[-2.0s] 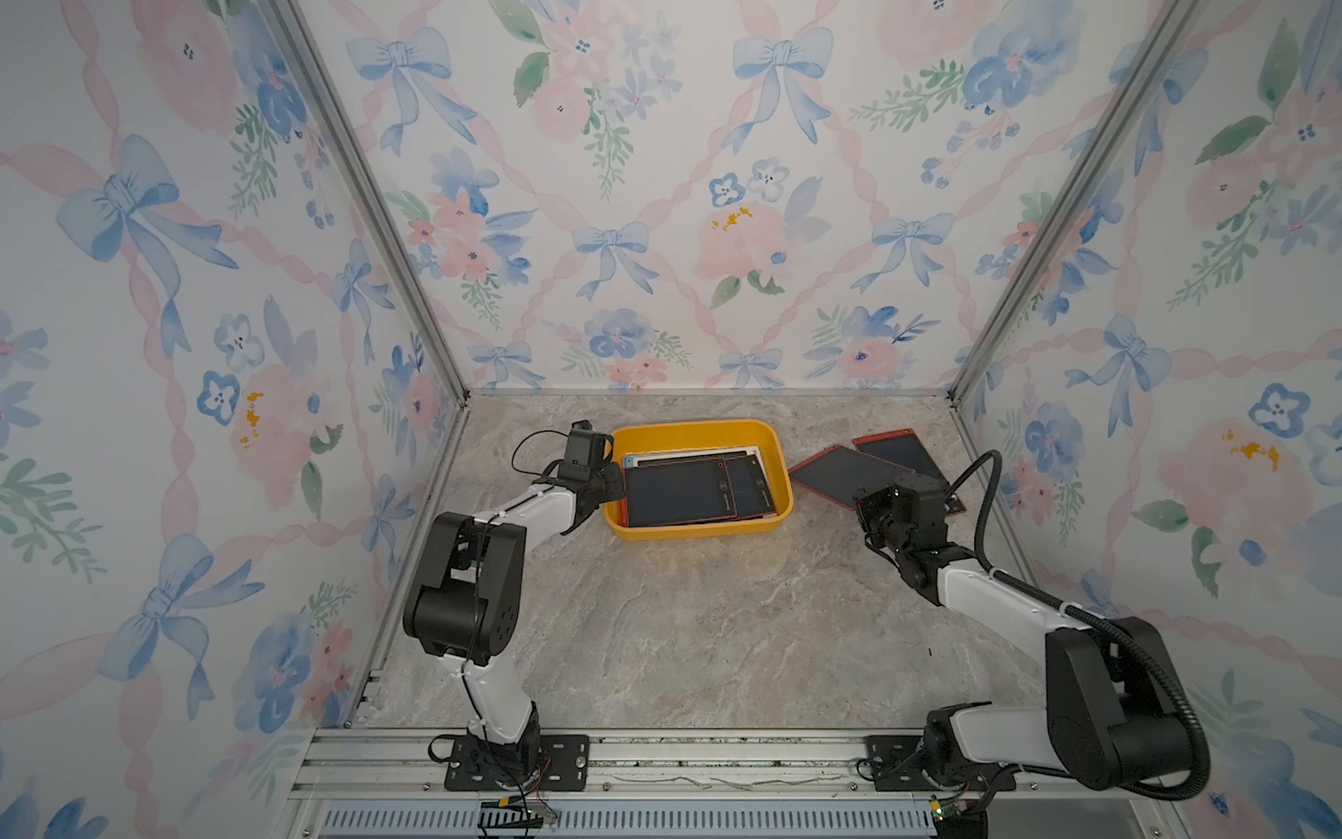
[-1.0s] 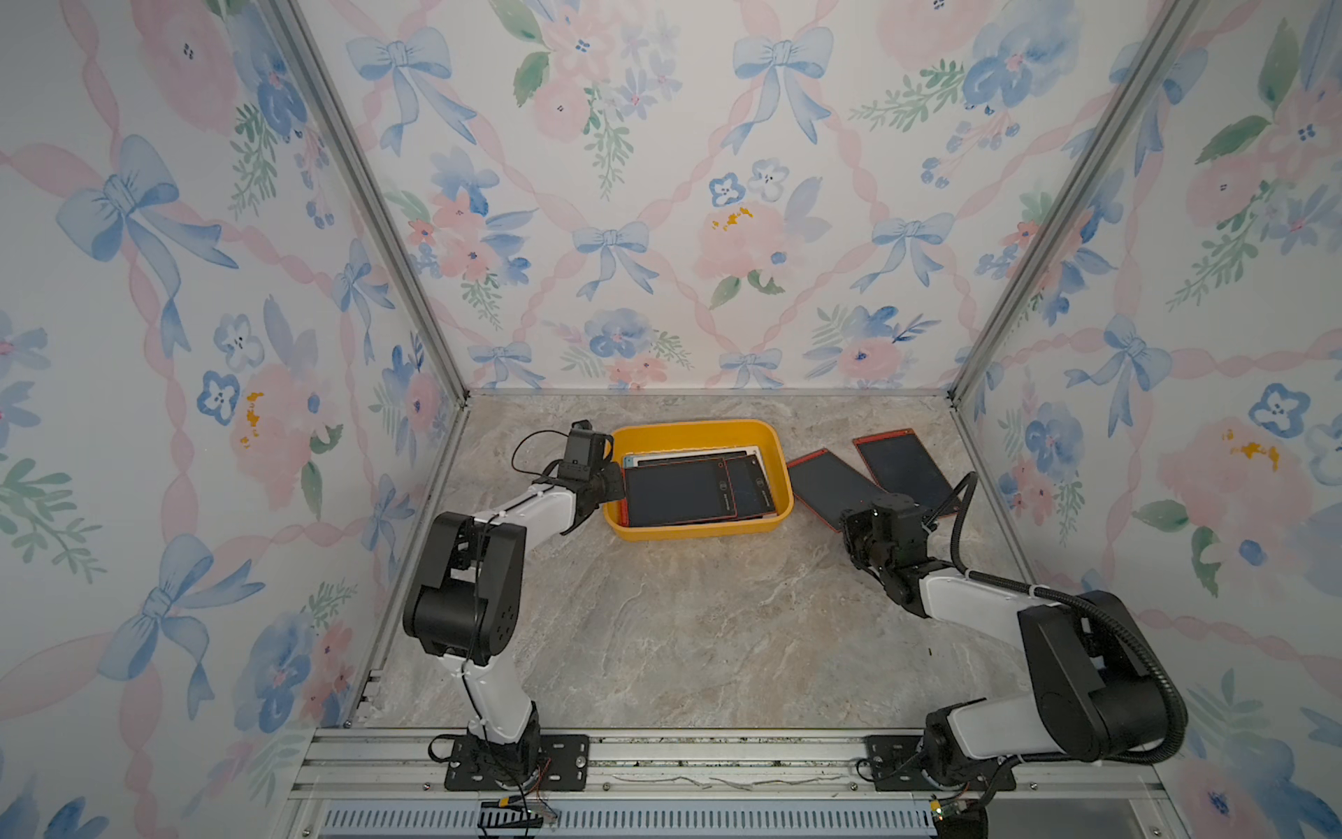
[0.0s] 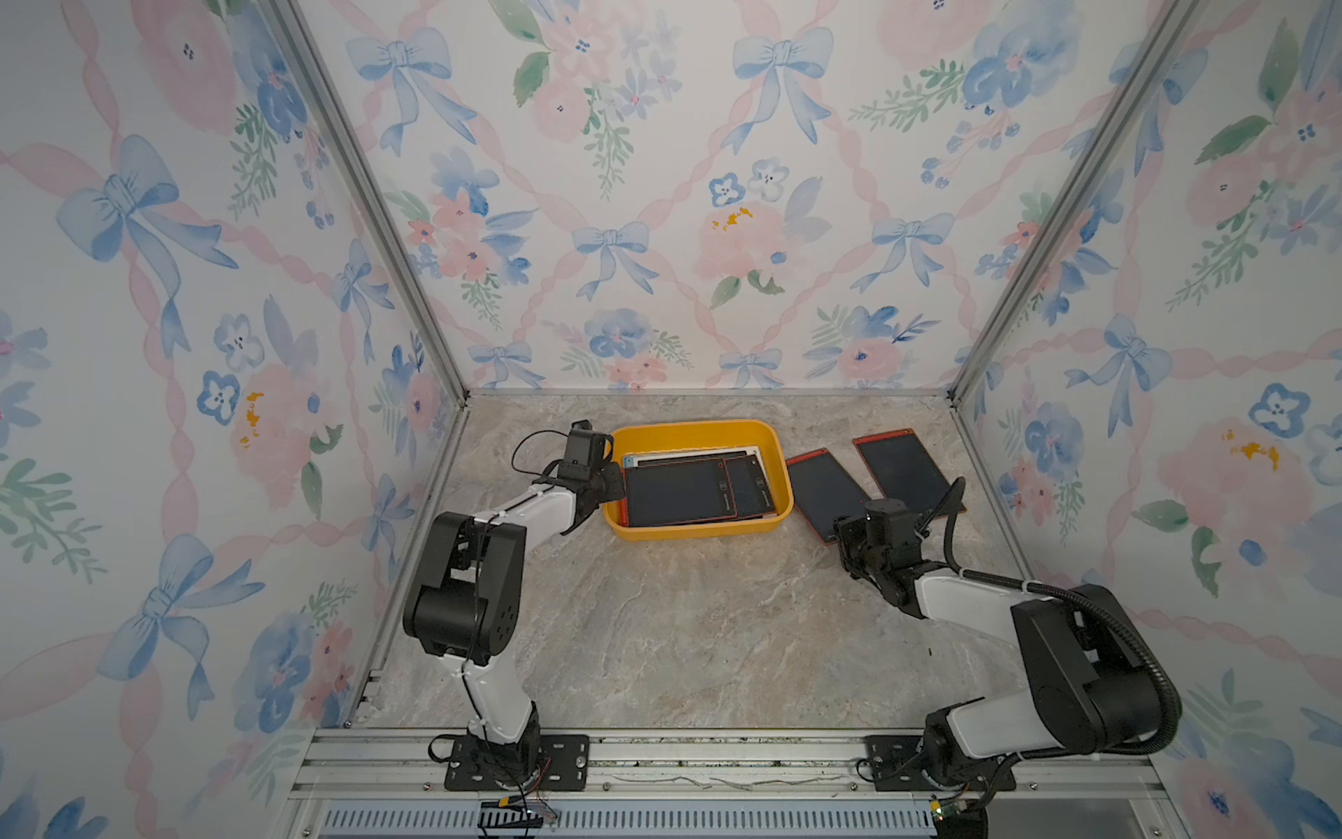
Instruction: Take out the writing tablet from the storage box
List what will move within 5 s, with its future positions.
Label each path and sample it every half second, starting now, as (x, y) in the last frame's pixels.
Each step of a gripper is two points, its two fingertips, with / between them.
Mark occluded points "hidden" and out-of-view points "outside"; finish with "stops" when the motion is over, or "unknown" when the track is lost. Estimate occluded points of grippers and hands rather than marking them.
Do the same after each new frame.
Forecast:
robot's right gripper: (826, 518)/(829, 537) (827, 521)/(833, 549) (827, 475)/(838, 503) (750, 417)/(779, 436) (698, 455)/(731, 466) (698, 473)/(733, 481) (699, 480)/(733, 488) (695, 485)/(727, 493) (696, 476)/(721, 490) stops

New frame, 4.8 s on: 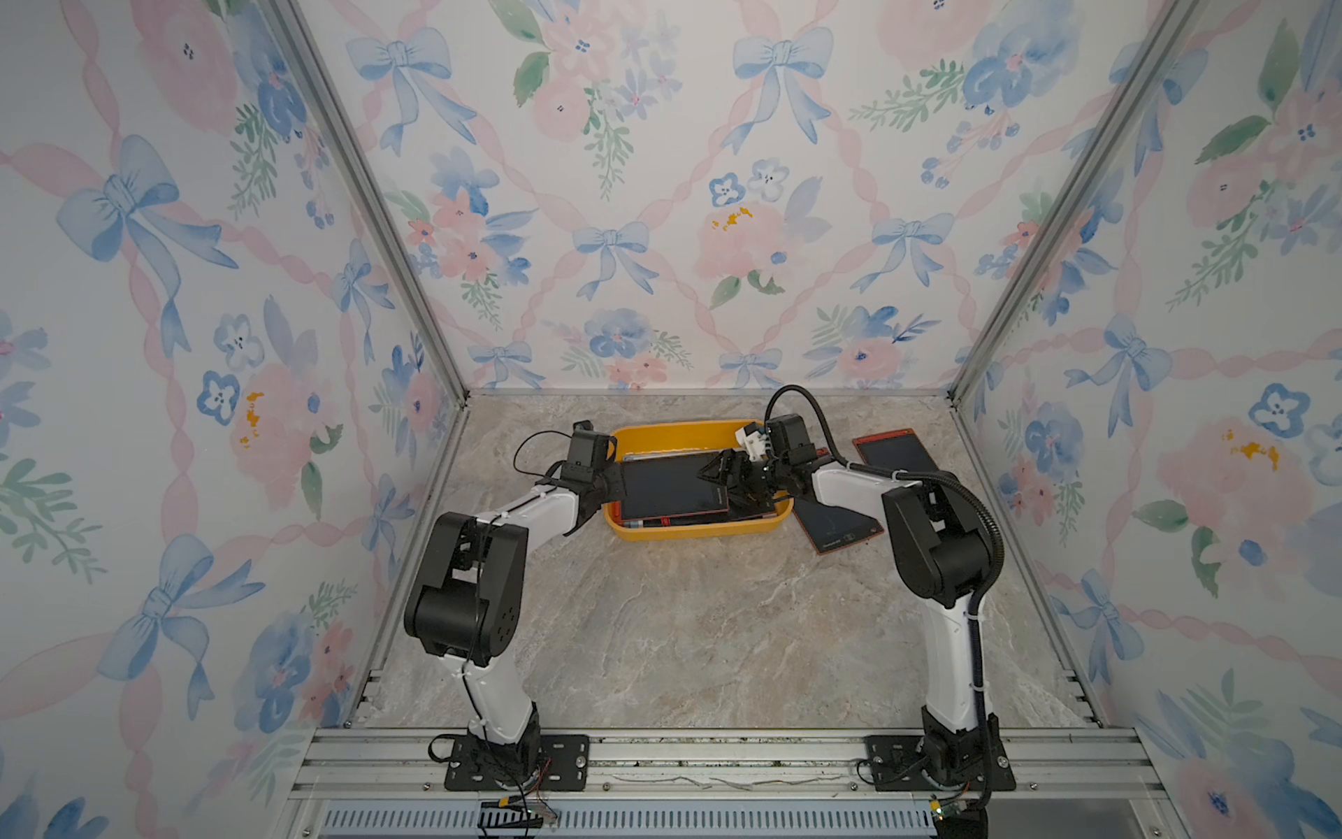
red-framed writing tablet: (673, 487) (673, 487) (673, 485) (673, 484) (674, 482) (675, 479) (676, 475) (690, 460) (712, 442) (761, 427) (827, 453)
robot's right gripper: (704, 473)/(720, 490) (708, 482)/(718, 493) (709, 484)/(717, 494) (709, 486)/(715, 494) (710, 483)/(713, 488) (711, 482)/(712, 483) (713, 478)/(714, 479) (725, 466)/(726, 467) (742, 452)/(743, 452) (781, 441)/(782, 442) (859, 464)/(860, 466)

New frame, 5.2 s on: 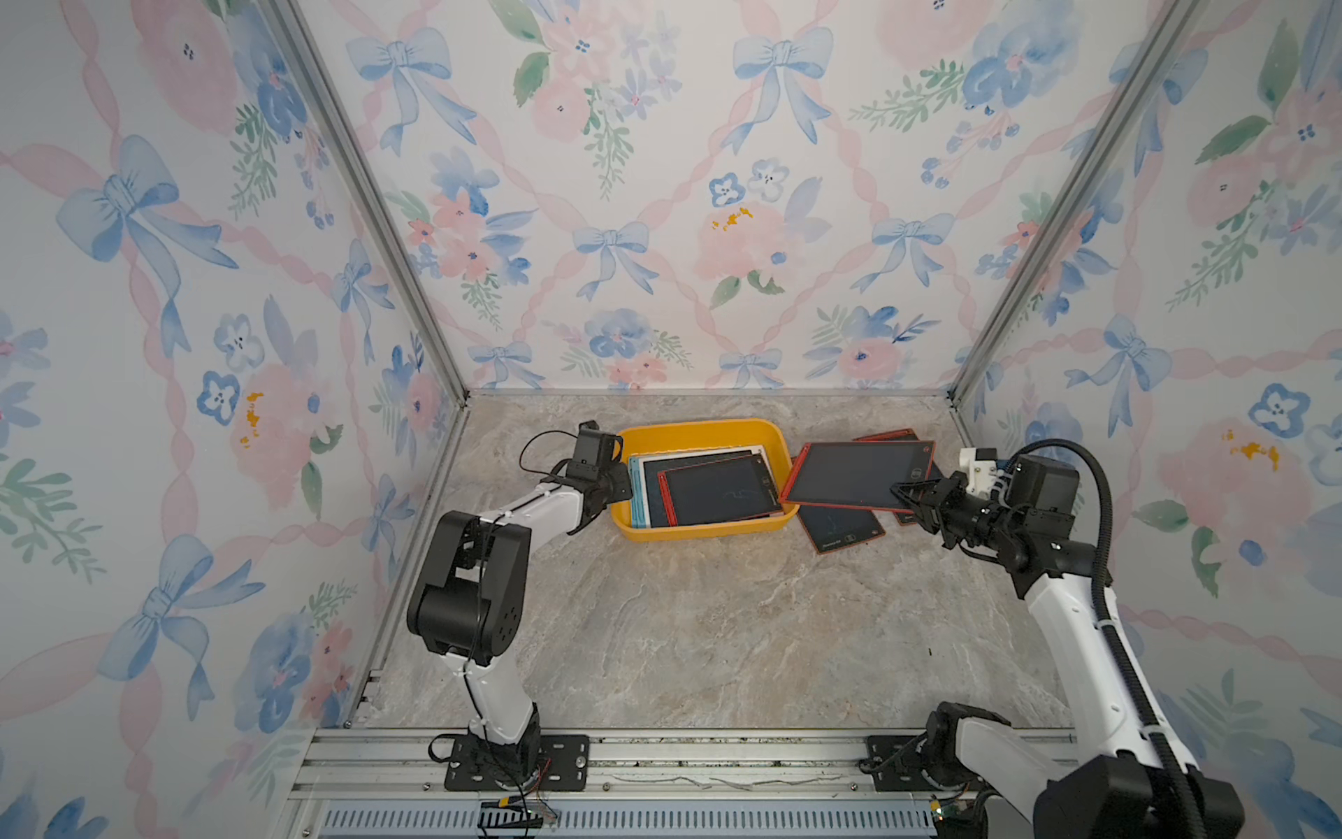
red-framed writing tablet: (858, 474) (881, 522) (917, 545) (962, 560) (968, 558) (940, 505) (878, 480) (803, 528) (765, 564) (757, 586) (749, 598)
robot's right gripper: (885, 486)/(885, 488) (908, 526)/(909, 528) (939, 543)/(940, 545) (978, 551)/(978, 553) (984, 558)/(984, 561) (963, 500)/(964, 502) (884, 469)/(884, 471) (825, 524)/(825, 525) (808, 567)/(808, 568) (803, 593)/(803, 594) (794, 601)/(794, 608)

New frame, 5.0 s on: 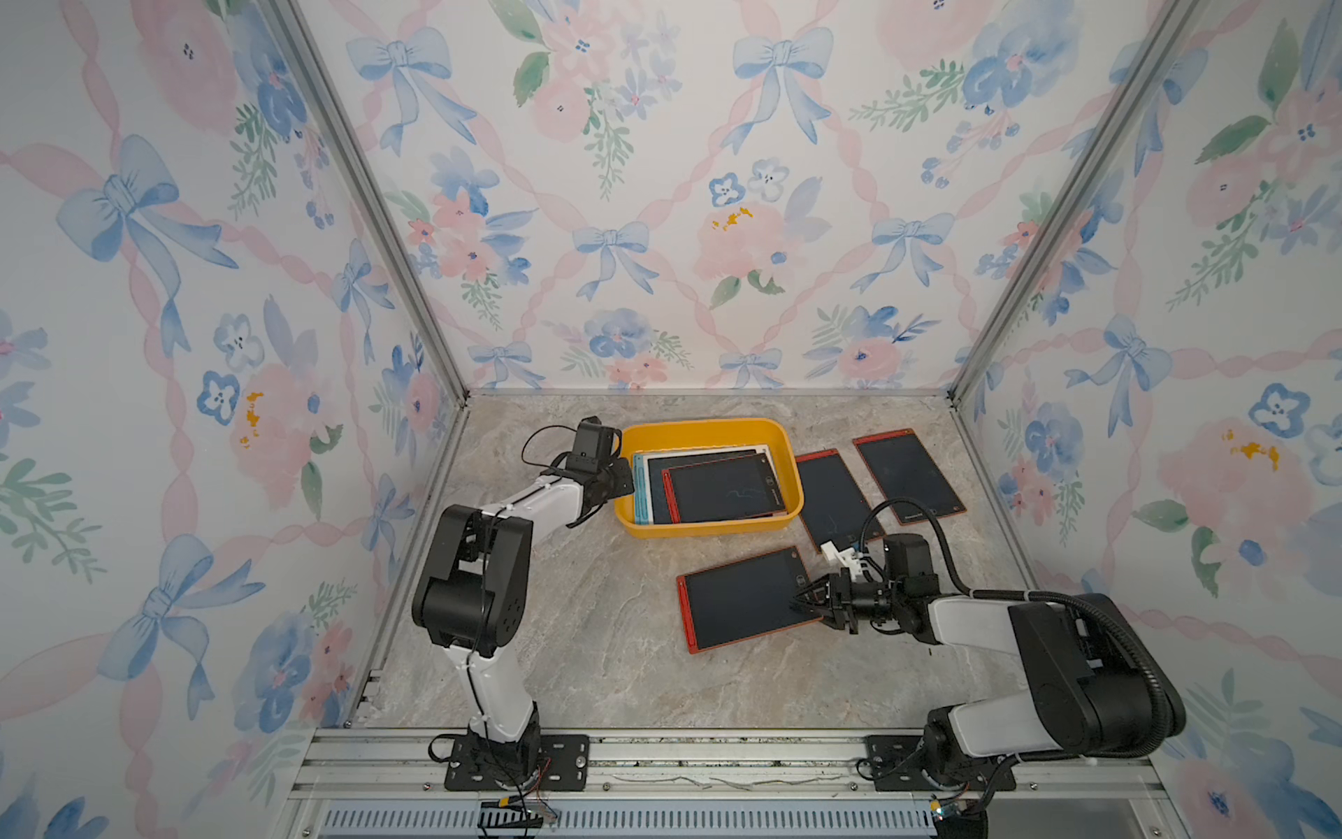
robot's right gripper: (794, 601)/(794, 607) (793, 600)/(797, 612) (792, 597)/(802, 613) (798, 584)/(815, 600) (788, 521)/(824, 529) (736, 456)/(776, 459) (718, 453)/(758, 454) (726, 463)/(767, 462) (728, 483)/(768, 483) (725, 483)/(763, 484) (711, 481)/(746, 484)

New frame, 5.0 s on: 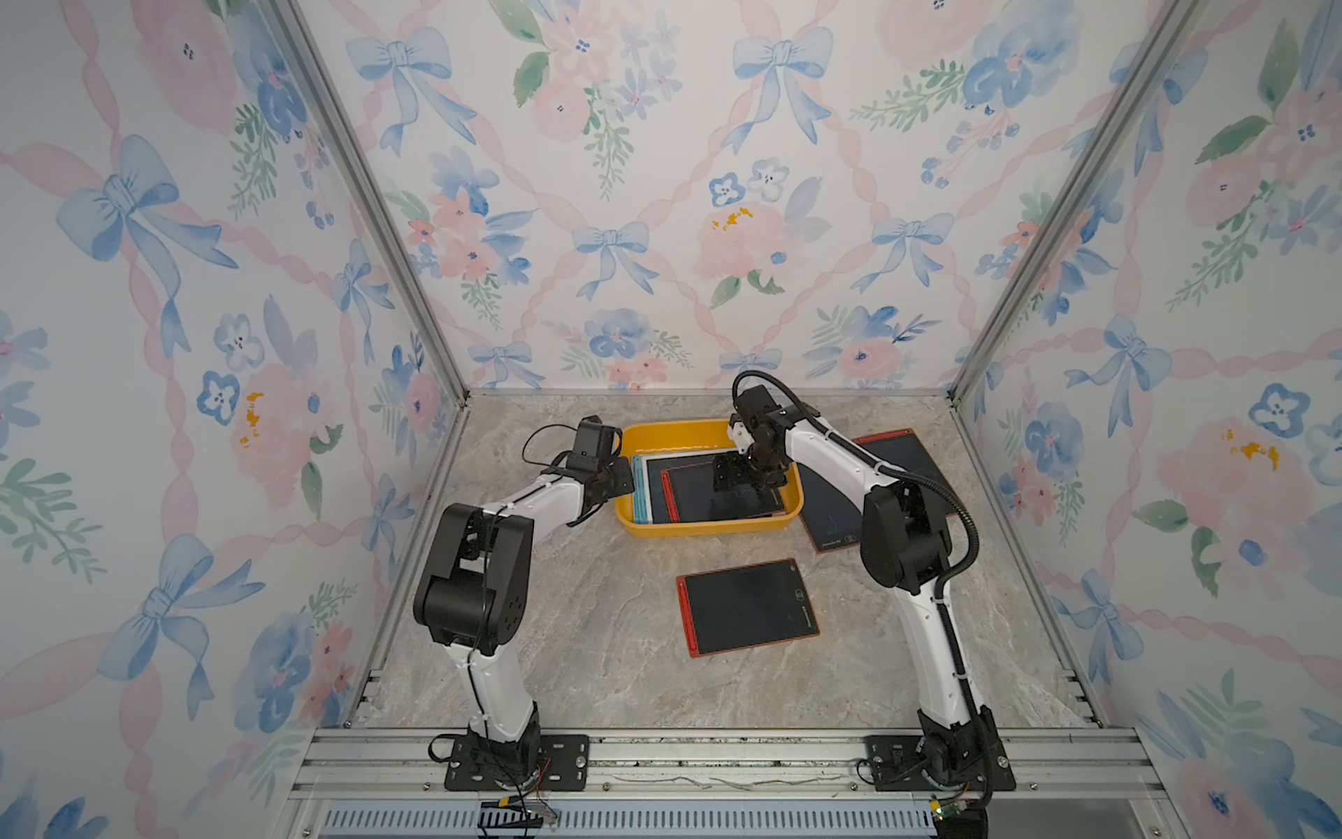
red-framed writing tablet: (721, 489) (721, 489) (721, 489) (718, 489) (710, 489) (695, 490) (684, 491) stops
robot's right gripper: (711, 482)/(745, 484) (720, 483)/(760, 484) (728, 484)/(768, 484) (727, 481)/(767, 482) (720, 479)/(758, 483) (709, 477)/(742, 485) (705, 476)/(732, 489) (715, 474)/(735, 490) (722, 473)/(737, 490) (724, 460)/(737, 476) (728, 458)/(738, 475)

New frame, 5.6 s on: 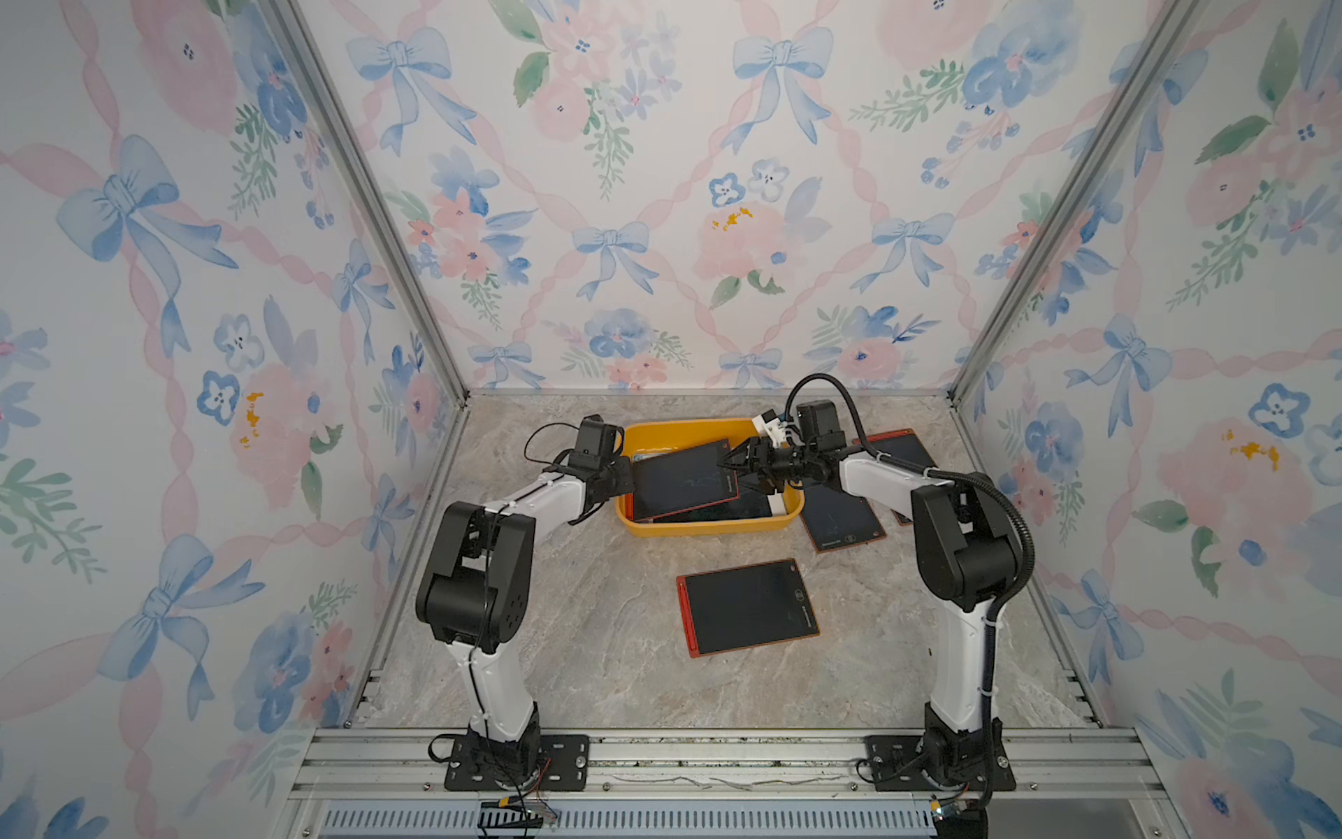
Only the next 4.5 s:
red-framed writing tablet: (684, 480) (684, 479) (684, 480) (684, 479) (684, 474) (684, 472) (709, 459) (758, 466) (822, 489) (843, 539)
robot's right gripper: (727, 462)/(734, 477) (714, 466)/(722, 479) (716, 475)/(724, 483) (719, 478)/(724, 483) (722, 474)/(724, 476) (727, 472)/(728, 473) (751, 460)/(752, 461) (800, 452)/(800, 453) (870, 490)/(870, 492) (889, 535)/(890, 536)

